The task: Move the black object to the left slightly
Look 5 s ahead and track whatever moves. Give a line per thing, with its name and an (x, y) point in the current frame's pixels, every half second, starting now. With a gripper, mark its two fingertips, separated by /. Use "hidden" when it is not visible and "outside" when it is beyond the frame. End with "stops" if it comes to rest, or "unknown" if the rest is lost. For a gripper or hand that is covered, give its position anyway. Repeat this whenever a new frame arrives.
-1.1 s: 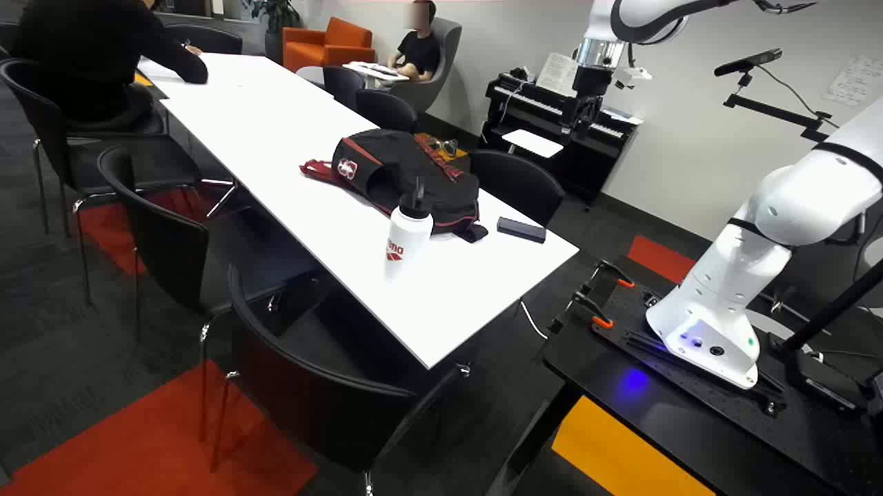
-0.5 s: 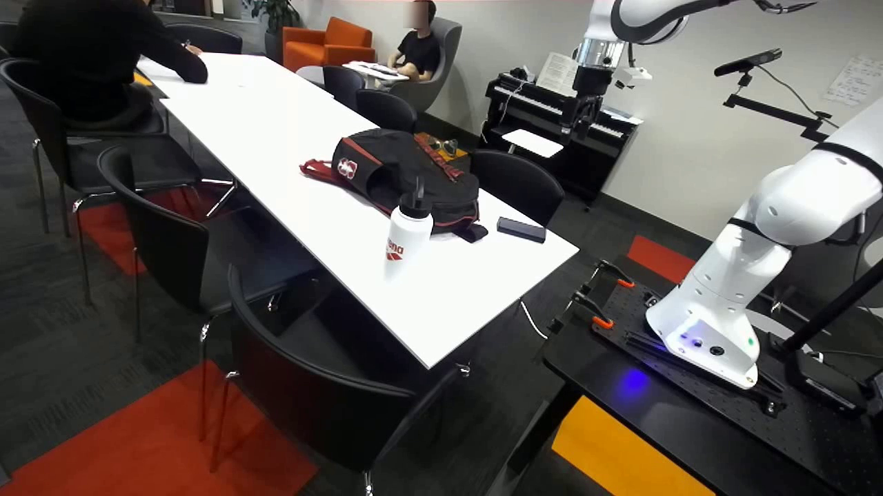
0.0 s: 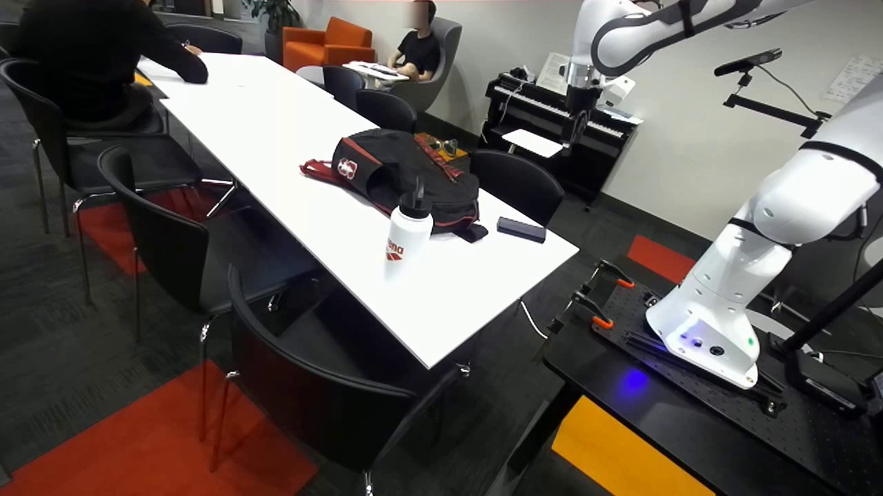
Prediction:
black rectangular eraser: (521, 230) (521, 230) (521, 230) (521, 230) (521, 230) (521, 230) (522, 231) (522, 233) (523, 236) (511, 247) (498, 259)
gripper: (575, 142)/(565, 154) (564, 162)/(558, 174) (559, 166)/(554, 178) (531, 197)/(531, 211) (524, 211)/(525, 225) (523, 217)/(524, 230) (519, 223)/(520, 237) (517, 228)/(518, 238) (518, 233)/(523, 244) (511, 247)/(523, 259) (489, 254)/(503, 267)

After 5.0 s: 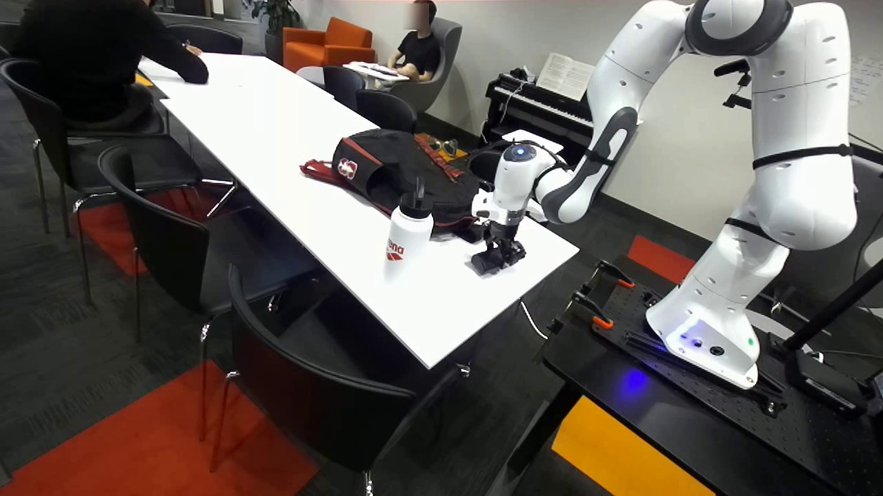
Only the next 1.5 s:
gripper: (489, 254)/(503, 267) (487, 254)/(503, 269) (487, 246)/(507, 265) (503, 222)/(520, 244)

